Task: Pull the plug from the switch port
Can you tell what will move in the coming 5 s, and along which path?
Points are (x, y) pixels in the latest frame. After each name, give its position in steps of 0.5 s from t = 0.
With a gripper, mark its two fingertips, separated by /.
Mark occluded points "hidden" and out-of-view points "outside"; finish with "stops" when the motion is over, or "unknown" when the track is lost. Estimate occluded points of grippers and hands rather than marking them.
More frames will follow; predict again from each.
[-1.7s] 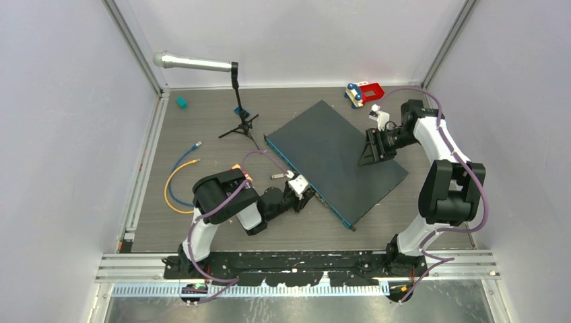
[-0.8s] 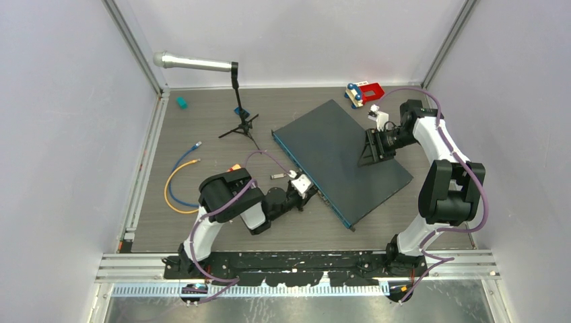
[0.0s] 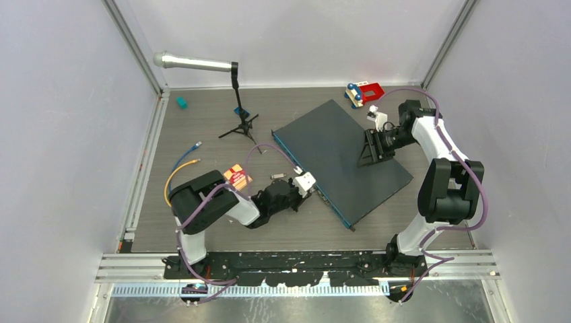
small silver plug: (316, 192) (306, 199) (293, 193) (284, 193) hidden hidden hidden hidden hidden (280, 193) (280, 193)
left gripper: (314, 194)/(311, 190) (303, 203)/(300, 198) (289, 197)/(288, 192) (282, 199)/(282, 193) (293, 205)/(298, 192) (295, 209)/(306, 192) (292, 210)/(308, 194) (315, 206)/(309, 195) (320, 207)/(314, 197) (325, 205)/(319, 197) (326, 202)/(322, 196)

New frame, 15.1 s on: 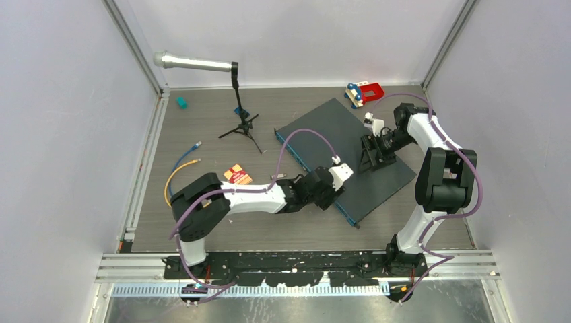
left gripper: (332, 203)/(336, 194) (330, 202)/(334, 193) (329, 201)/(332, 193) (328, 204)/(332, 195) (329, 204)/(332, 195) (330, 203)/(333, 195) (330, 203)/(332, 195) (330, 203)/(331, 195) (329, 203)/(331, 195) (326, 206)/(328, 197) (307, 207)/(312, 198)

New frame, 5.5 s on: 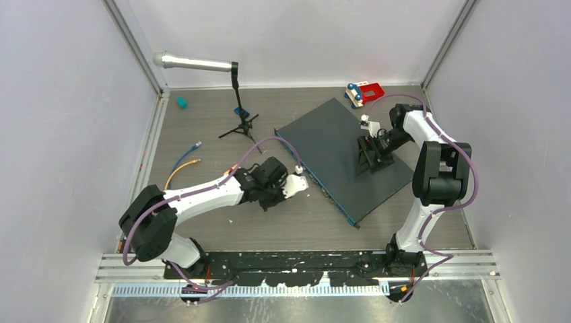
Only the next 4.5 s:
left gripper: (275, 206)/(283, 197) (252, 211)/(274, 202) (274, 210)/(298, 196) (315, 216)/(333, 200) (326, 215)/(341, 199) (328, 212)/(337, 200) (329, 209)/(335, 200) (329, 209)/(334, 200) (324, 212)/(331, 202) (311, 218)/(320, 206)

